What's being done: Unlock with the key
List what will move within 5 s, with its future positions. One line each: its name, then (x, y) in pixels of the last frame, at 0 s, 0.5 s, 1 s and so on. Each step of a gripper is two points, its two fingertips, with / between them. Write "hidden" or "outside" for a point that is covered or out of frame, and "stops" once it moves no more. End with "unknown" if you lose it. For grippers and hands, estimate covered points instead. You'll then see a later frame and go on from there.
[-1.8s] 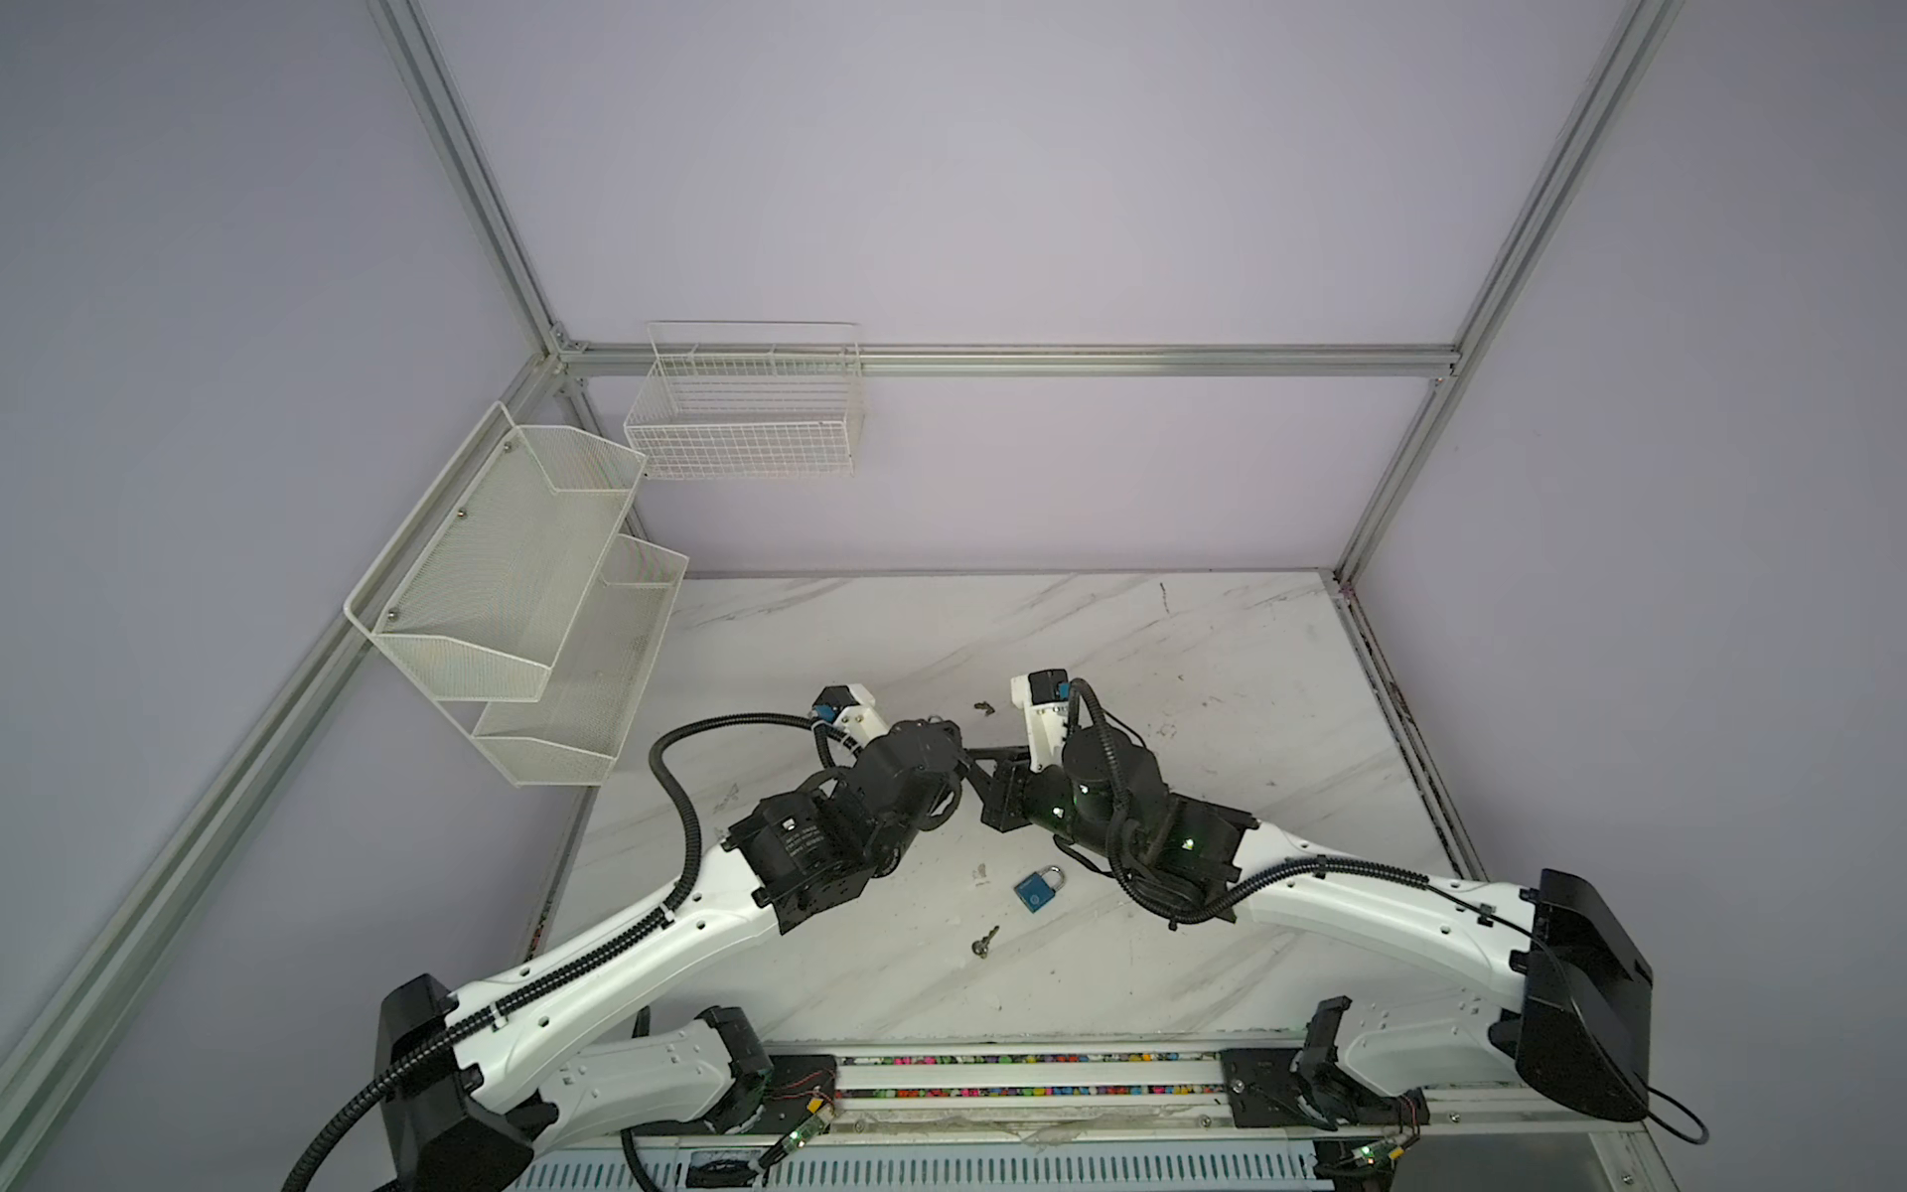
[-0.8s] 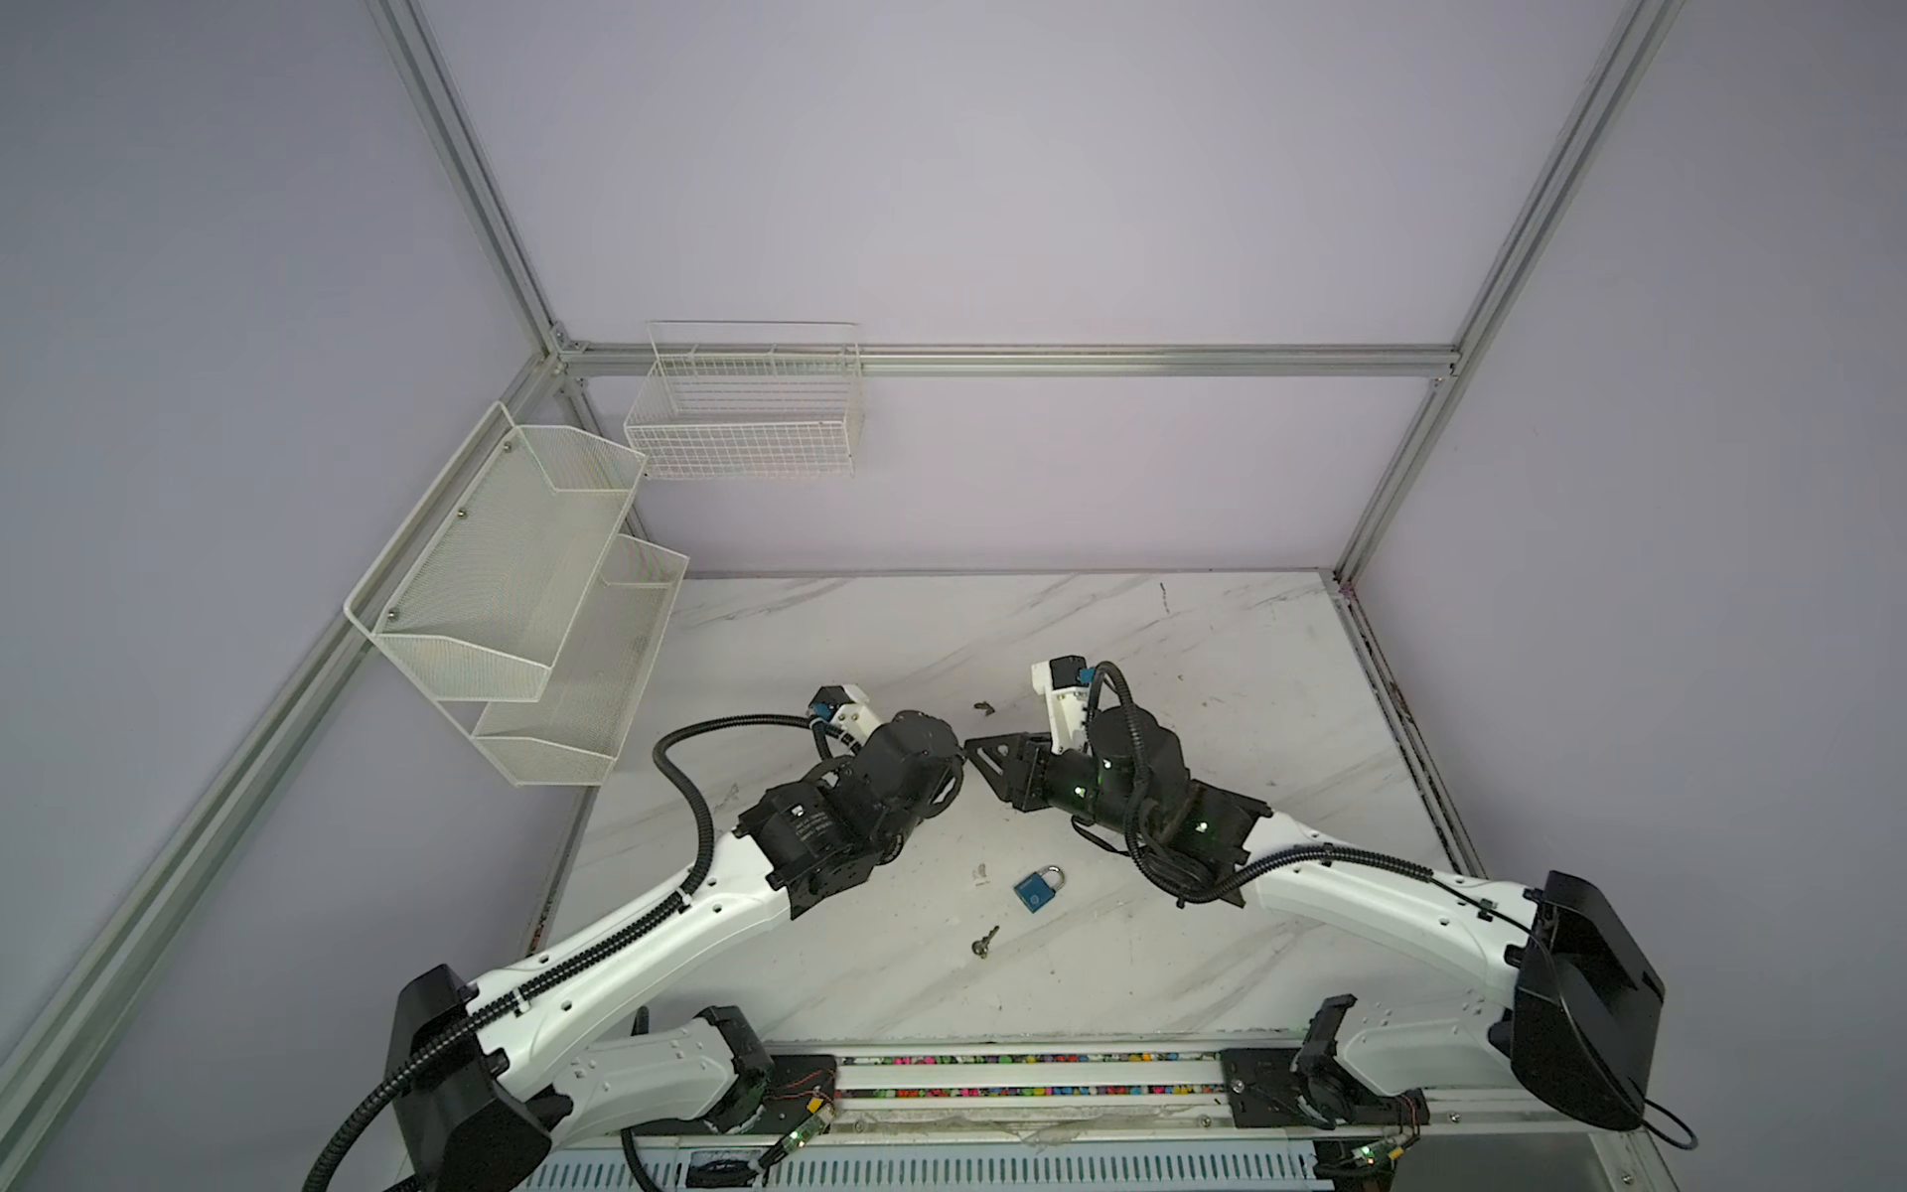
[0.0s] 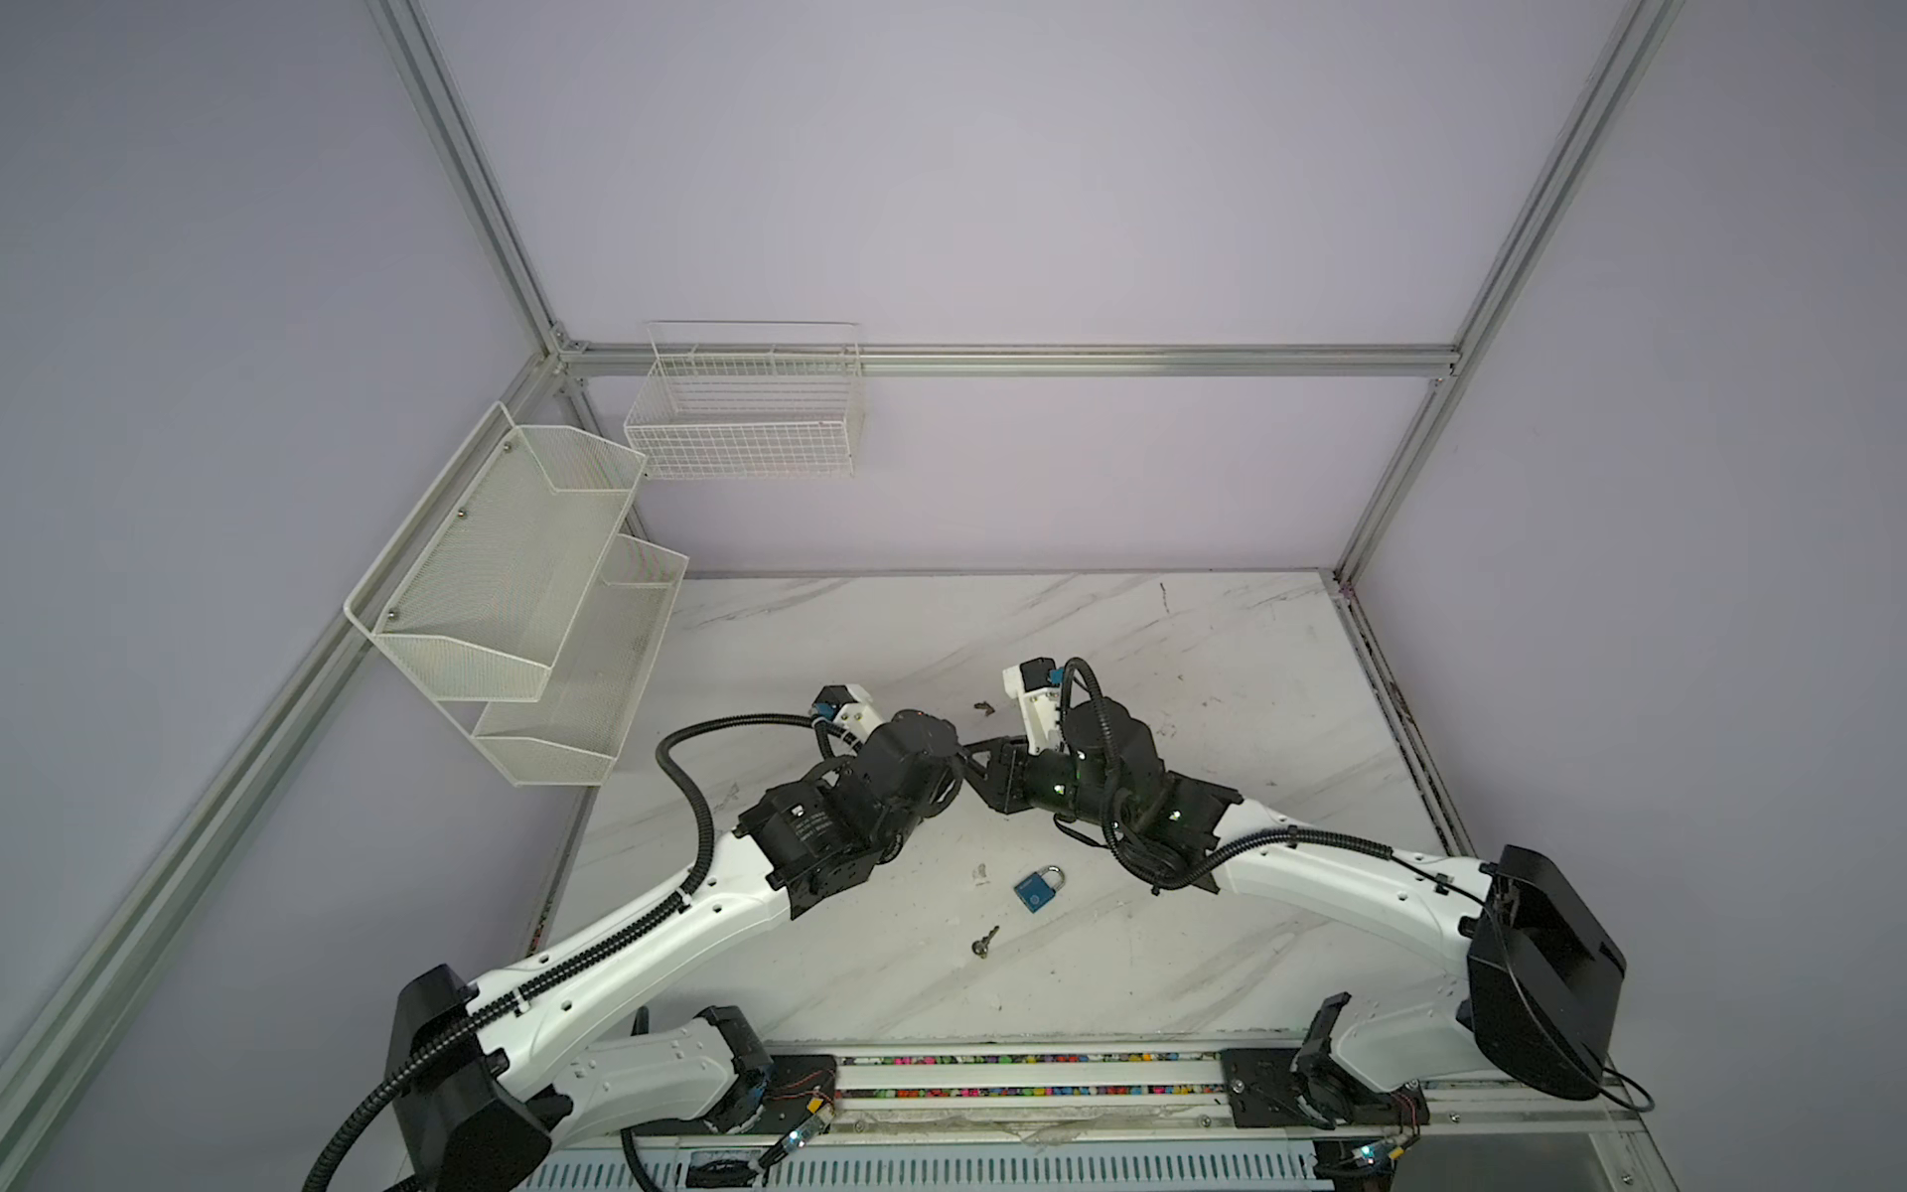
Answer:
small blue padlock: hidden hidden hidden hidden hidden hidden hidden (924, 730) (930, 728) (953, 736) (987, 733)
robot's left gripper: (939, 741)/(949, 728) (944, 742)/(954, 730) (950, 741)/(961, 730) (938, 745)/(949, 734) (933, 748)/(944, 736) (936, 747)/(946, 736) (933, 744)/(943, 733) (932, 744)/(940, 732) (922, 746)/(933, 736) (929, 729)/(945, 733) (978, 735)/(992, 747)
robot's right gripper: (949, 755)/(960, 753) (953, 758)/(957, 757) (952, 749)/(955, 748) (948, 758)/(959, 755) (948, 759)/(960, 756) (947, 759)/(955, 757) (945, 754)/(947, 754) (944, 751)/(945, 752) (961, 736)/(972, 740) (1002, 730)/(1038, 721) (1003, 726)/(1049, 711)

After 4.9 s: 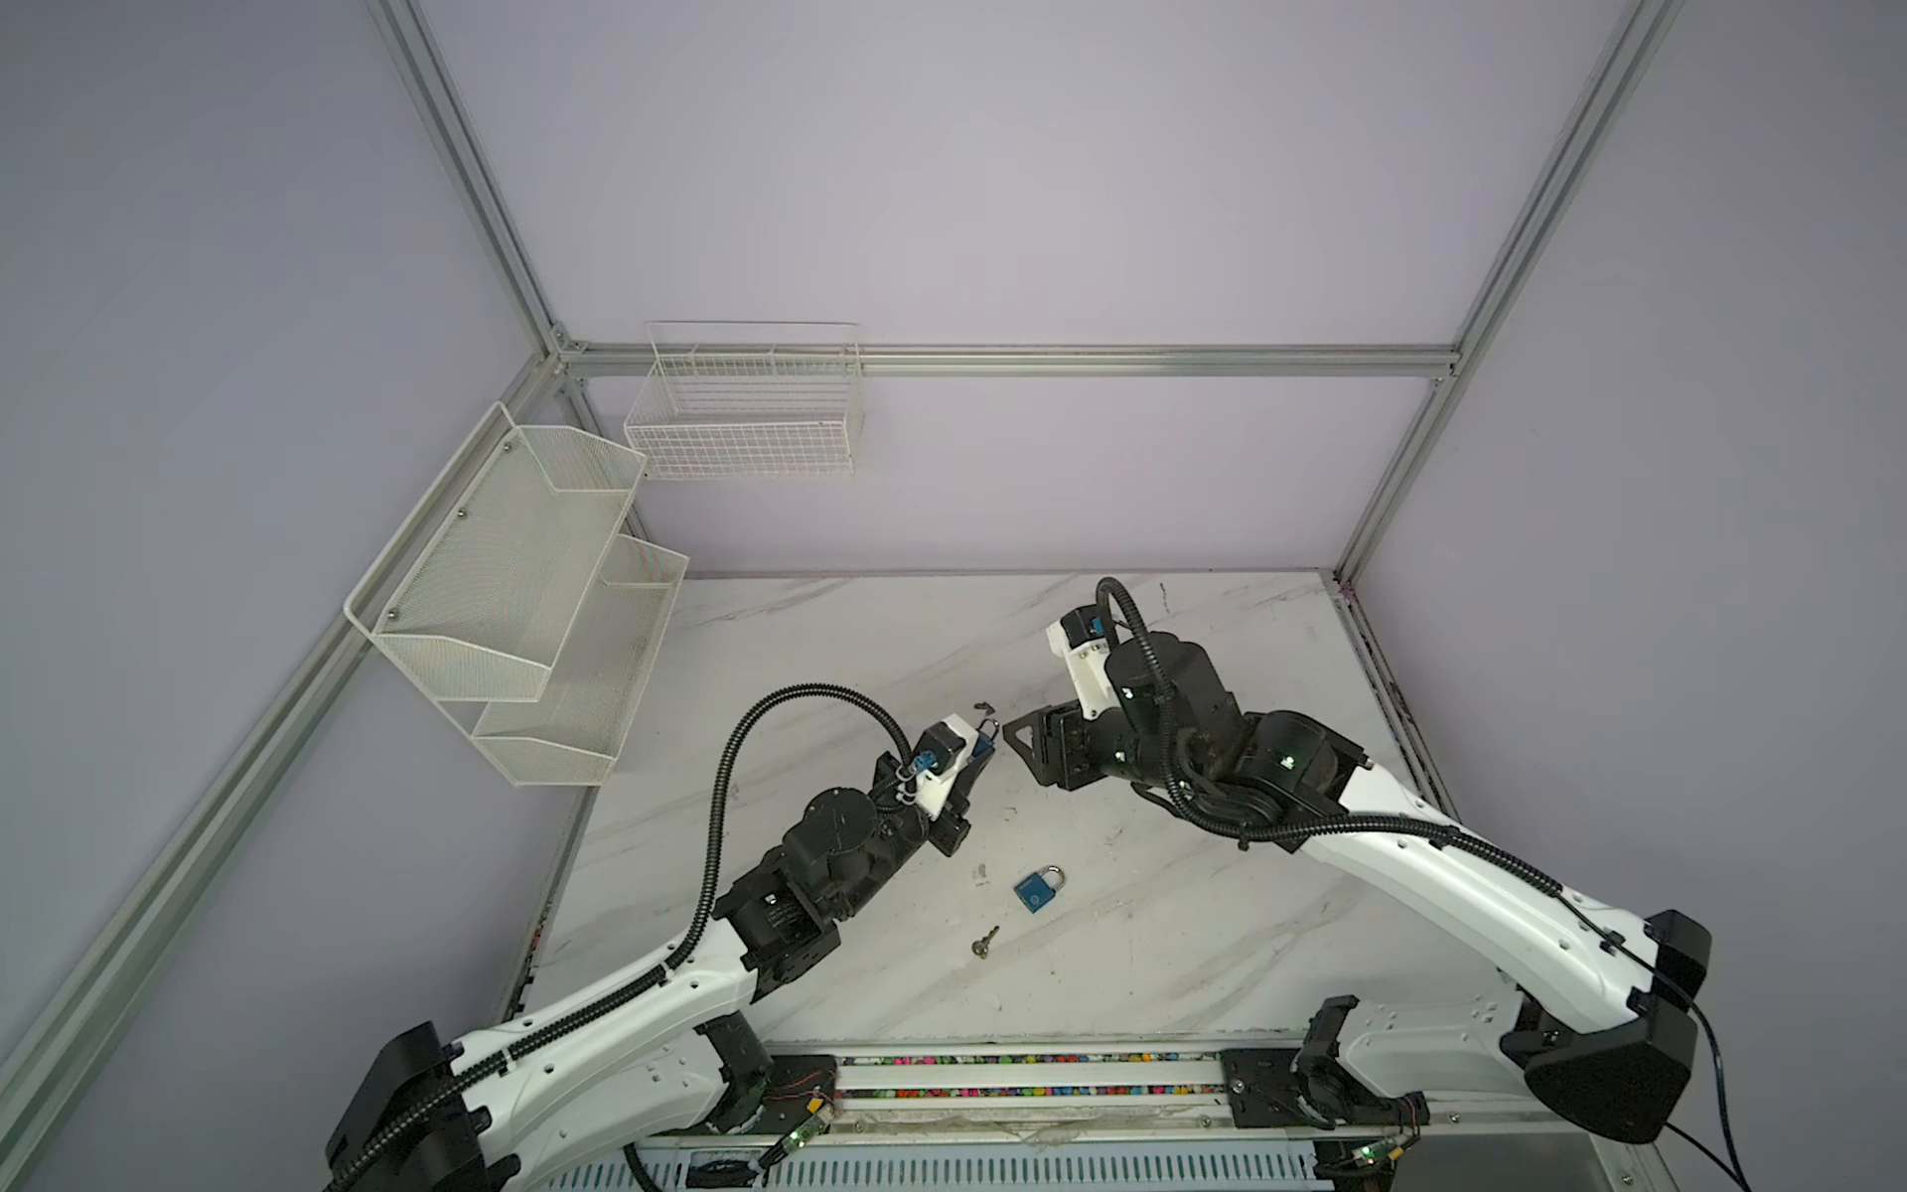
robot's left gripper: (975, 736)/(989, 748) (981, 731)/(995, 744) (981, 731)/(995, 744) (980, 733)/(994, 746) (979, 729)/(993, 741) (981, 728)/(995, 740) (979, 730)/(994, 736) (976, 724)/(990, 726) (948, 731)/(962, 731) (930, 733)/(943, 733) (921, 734)/(953, 730)
robot's right gripper: (1005, 732)/(1050, 717) (981, 719)/(1030, 702) (986, 711)/(1039, 693) (997, 705)/(1052, 688) (1010, 715)/(1064, 697) (1025, 716)/(1078, 697) (1068, 704)/(1140, 690) (1080, 729)/(1150, 731) (1069, 735)/(1134, 740) stops

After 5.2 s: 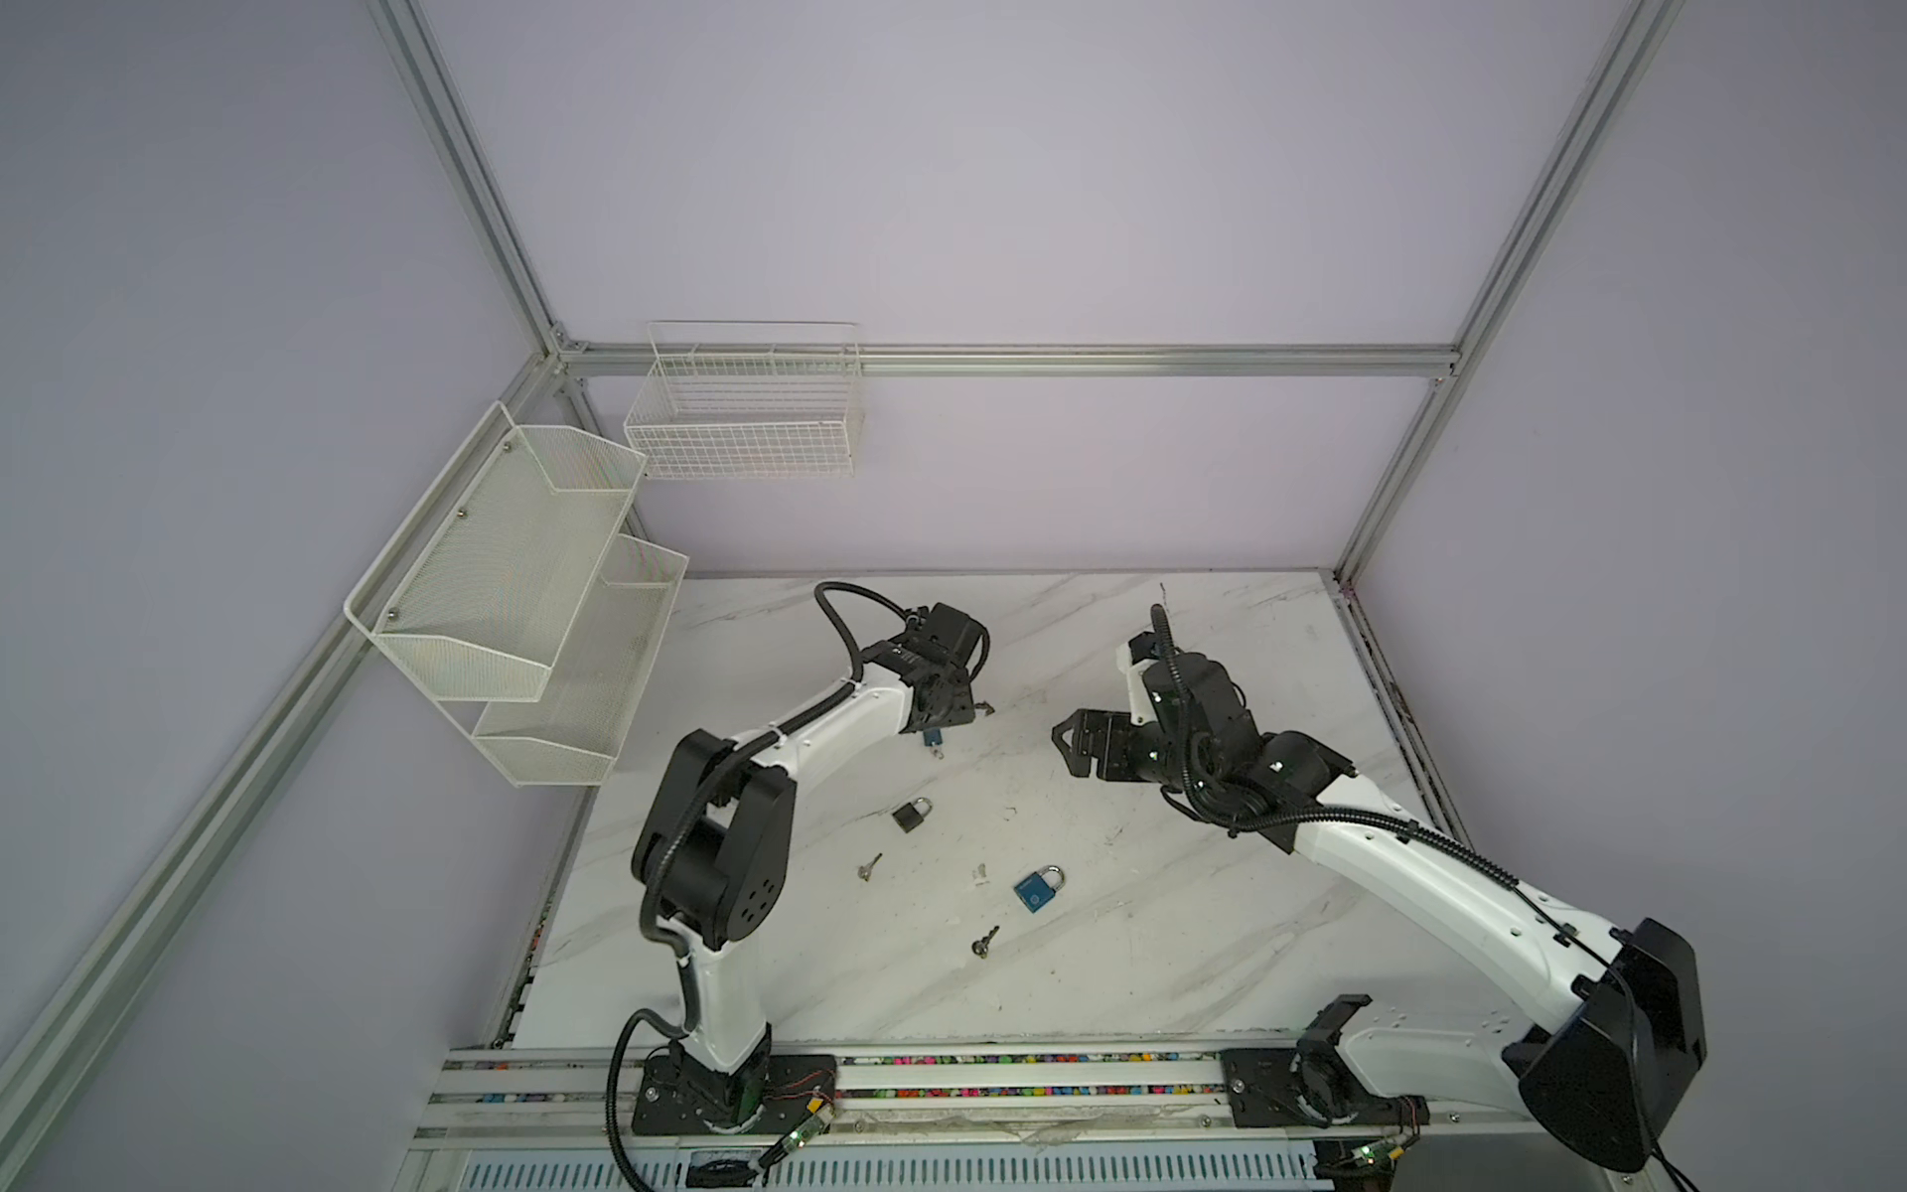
dark metal key: (983, 942) (983, 942) hidden hidden hidden hidden hidden hidden hidden hidden (882, 736)
robot's left gripper: (919, 709)/(956, 703) (870, 755)/(921, 745) (841, 791)/(892, 783) (842, 805)/(893, 793) (843, 814)/(892, 798) (844, 811)/(892, 795) (842, 808)/(891, 791) (844, 804)/(892, 787) (852, 809)/(898, 789) (874, 810)/(896, 770) (893, 781)/(885, 731)
robot's right gripper: (1056, 733)/(1118, 736) (992, 813)/(1059, 804) (948, 924)/(1014, 915) (962, 946)/(999, 939) (959, 953)/(985, 945) (959, 945)/(983, 936) (960, 945)/(974, 939) (962, 942)/(968, 939) (970, 910)/(973, 908) (939, 837)/(942, 835) (890, 743)/(893, 742)

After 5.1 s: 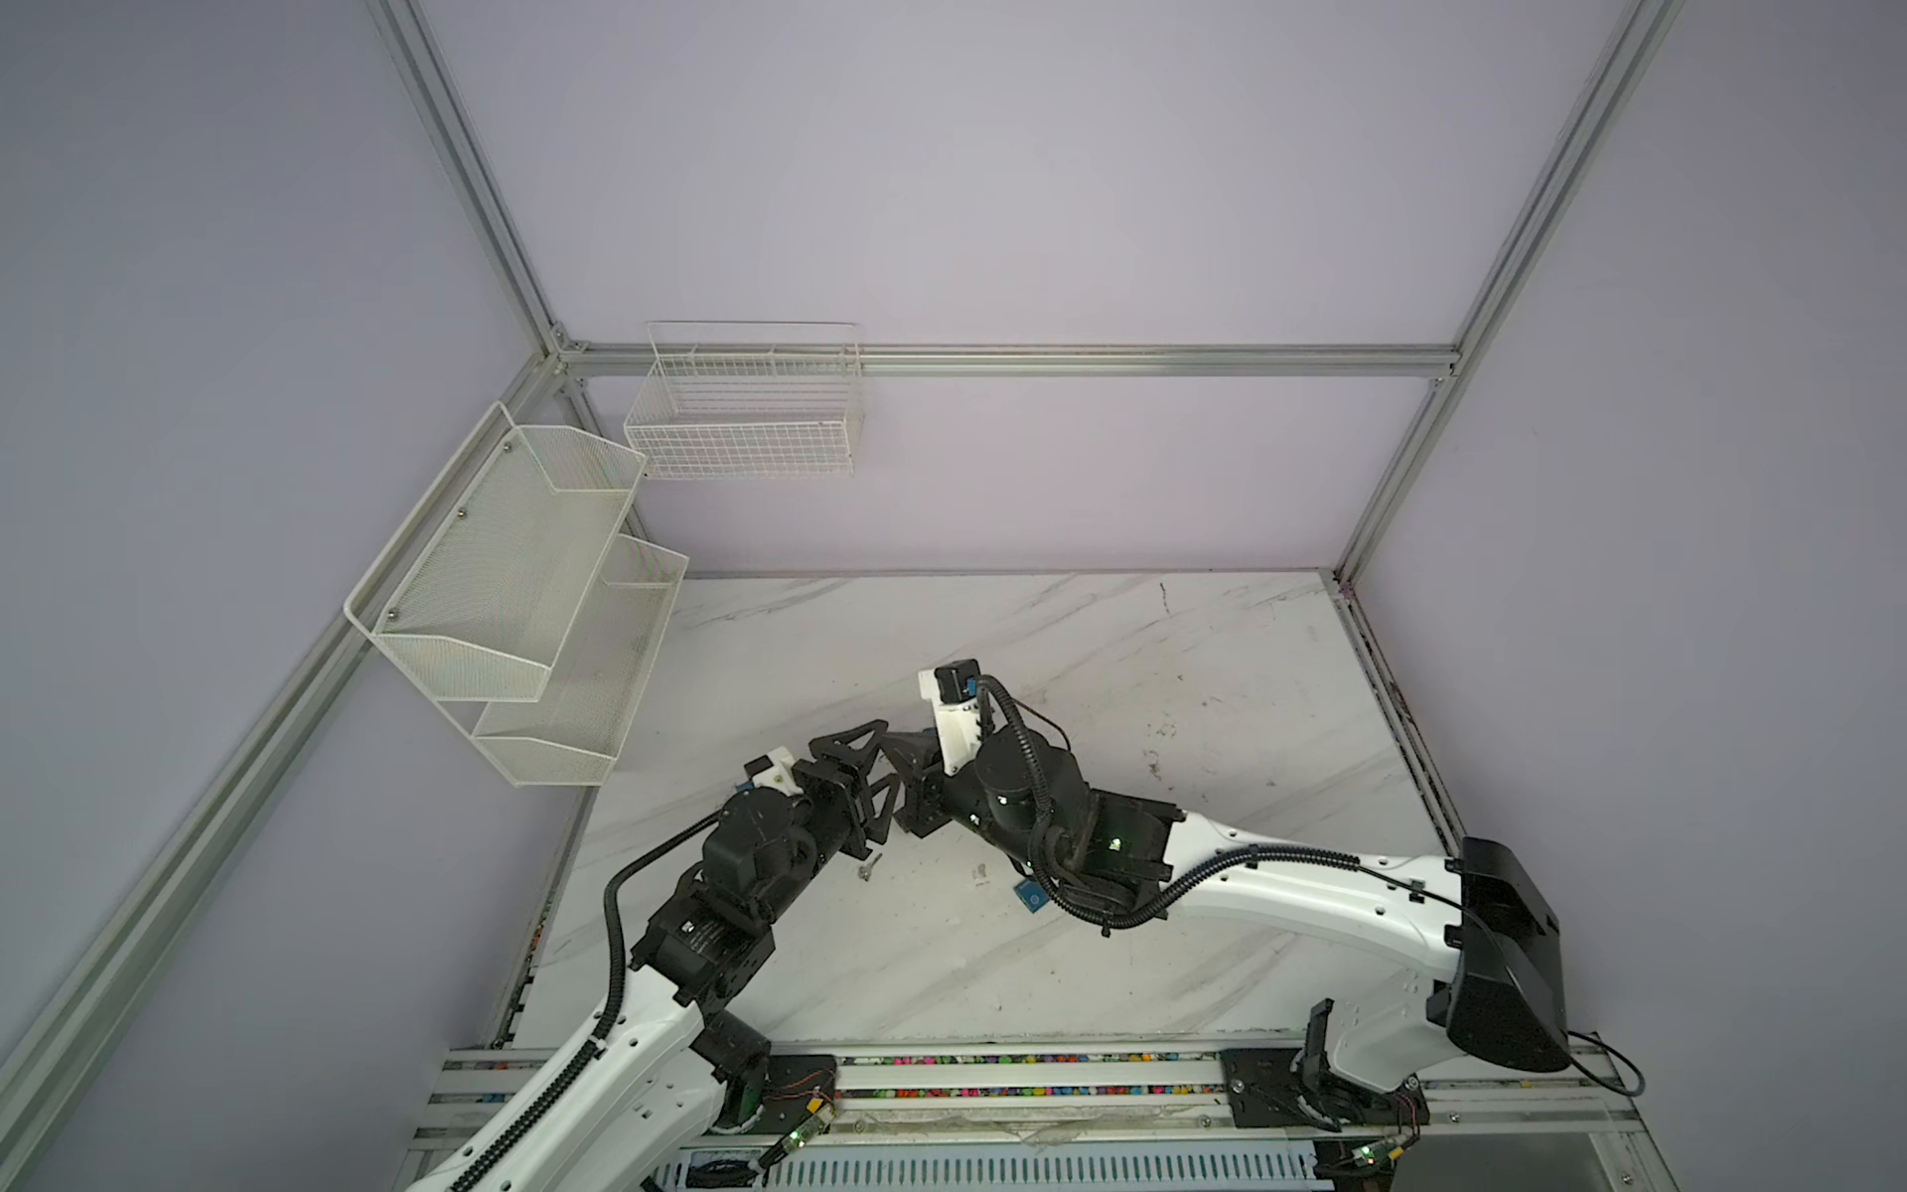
dark metal key: (882, 736) (870, 736) (870, 736) (874, 736) (878, 732) (897, 720) (928, 723) (939, 723) (942, 724) (942, 724) (954, 713)
robot's left gripper: (896, 773)/(885, 724) (879, 751)/(858, 714) (872, 740)/(864, 725) (869, 732)/(868, 730) (874, 726)/(874, 724) (895, 680)/(896, 680) (933, 676)/(934, 676) (950, 678)/(951, 678) stops
robot's right gripper: (883, 742)/(886, 741) (870, 741)/(873, 740) (875, 744)/(877, 743) (877, 744)/(880, 742) (892, 735)/(930, 712) (954, 753)/(980, 737) (945, 766)/(952, 751) (936, 748)/(938, 737) (933, 742)/(934, 735) (936, 733)/(937, 730) (942, 729)/(942, 727)

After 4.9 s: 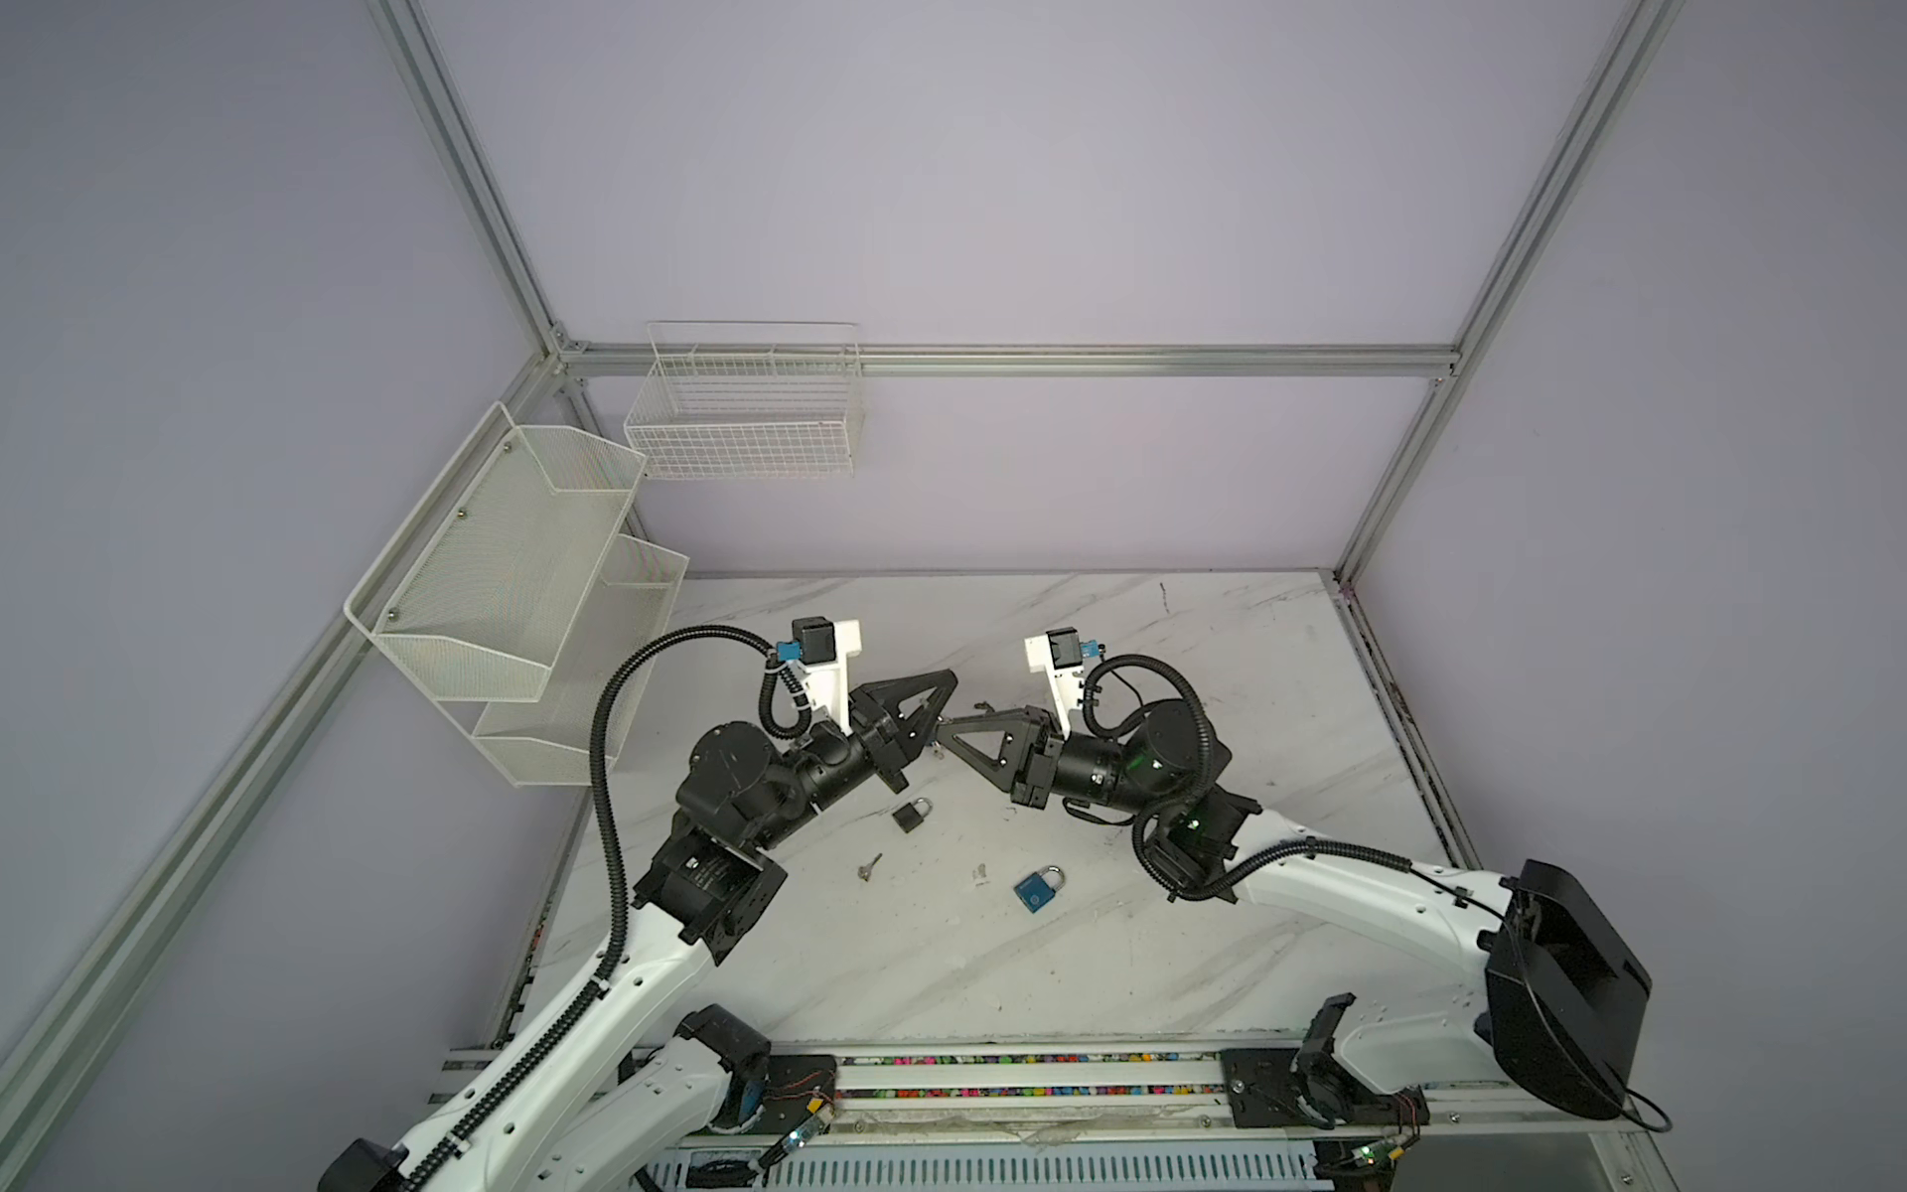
dark metal key: (942, 721) (1004, 679) (1089, 751) (1122, 780) (1129, 781) (1129, 781) (1129, 781) (1129, 781) (1129, 781) (1135, 763) (1123, 760)
robot's left gripper: (952, 676)/(953, 677) (933, 676)/(965, 688) (954, 764)/(993, 766) (991, 877)/(1038, 897) (1020, 867)/(1063, 896) (1029, 884)/(1064, 911) (1038, 880)/(1072, 902) (1038, 885)/(1069, 905) (1036, 889)/(1061, 903) (1023, 866)/(1049, 874) (966, 790)/(990, 781)
robot's right gripper: (940, 730)/(940, 728) (1006, 694)/(1007, 693) (1104, 752)/(1106, 753) (1128, 796)/(1131, 797) (1131, 794)/(1134, 794) (1131, 794)/(1134, 794) (1131, 794)/(1134, 794) (1131, 793)/(1134, 794) (1131, 792)/(1134, 793) (1137, 776)/(1140, 777) (1125, 773)/(1129, 773)

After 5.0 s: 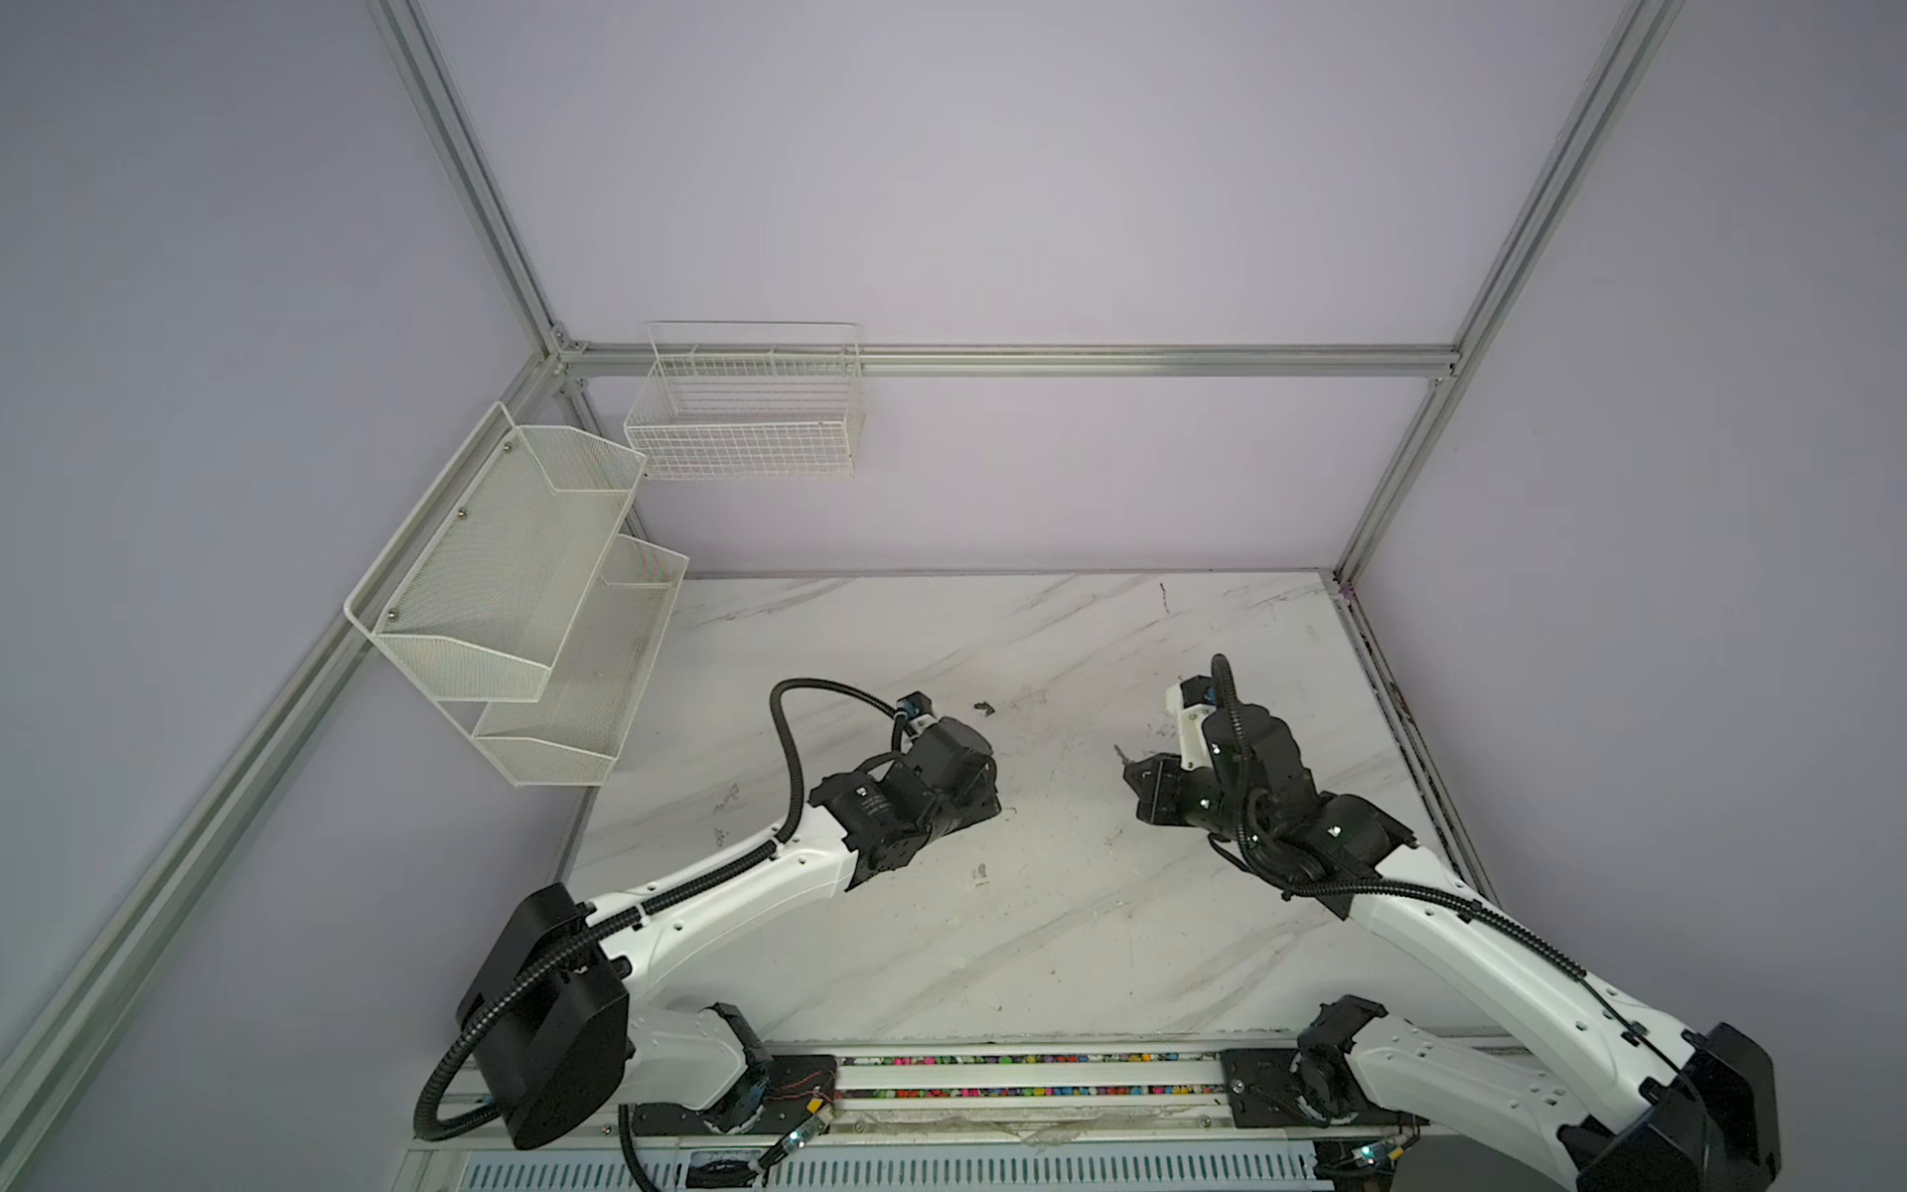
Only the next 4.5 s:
dark metal key: (1123, 760) (1021, 809) (967, 801) (948, 796) (945, 793) (936, 793) (941, 778) stops
robot's left gripper: (966, 790)/(990, 781) (927, 779)/(944, 760) (922, 780)/(936, 759) (917, 775)/(930, 755) (916, 775)/(929, 753) (910, 777)/(924, 756) (924, 774)/(939, 754) (929, 770)/(943, 750) stops
robot's right gripper: (1125, 773)/(1129, 773) (1019, 837)/(1023, 836) (965, 812)/(968, 811) (950, 809)/(953, 808) (950, 802)/(954, 801) (935, 804)/(939, 804) (943, 781)/(946, 781) stops

